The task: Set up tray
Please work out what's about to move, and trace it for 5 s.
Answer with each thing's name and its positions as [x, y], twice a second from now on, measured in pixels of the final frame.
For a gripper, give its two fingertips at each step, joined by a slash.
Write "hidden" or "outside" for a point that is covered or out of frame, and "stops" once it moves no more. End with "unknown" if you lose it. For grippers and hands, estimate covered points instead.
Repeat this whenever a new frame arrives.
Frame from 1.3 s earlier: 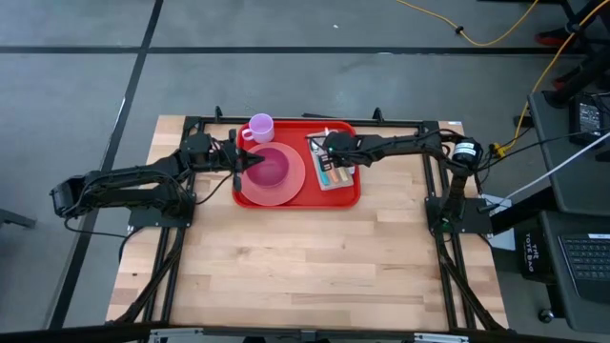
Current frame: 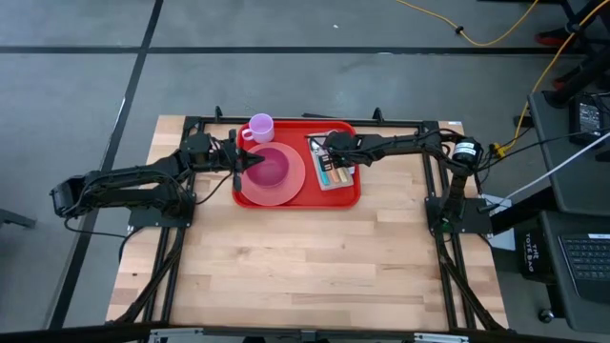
robot's left gripper: [265, 158]/[265, 158] [265, 158]/[265, 158] [265, 157]/[265, 157] [257, 154]/[258, 154] [241, 155]/[241, 155] [237, 163]/[237, 163] [239, 173]/[239, 173] stops
robot's right gripper: [335, 160]/[339, 158] [335, 155]/[339, 153] [334, 145]/[337, 143] [329, 164]/[329, 163] [339, 161]/[339, 161] [341, 163]/[341, 163] [341, 162]/[341, 162] [339, 167]/[339, 166] [369, 179]/[369, 178] [382, 198]/[382, 197] [383, 202]/[383, 200]

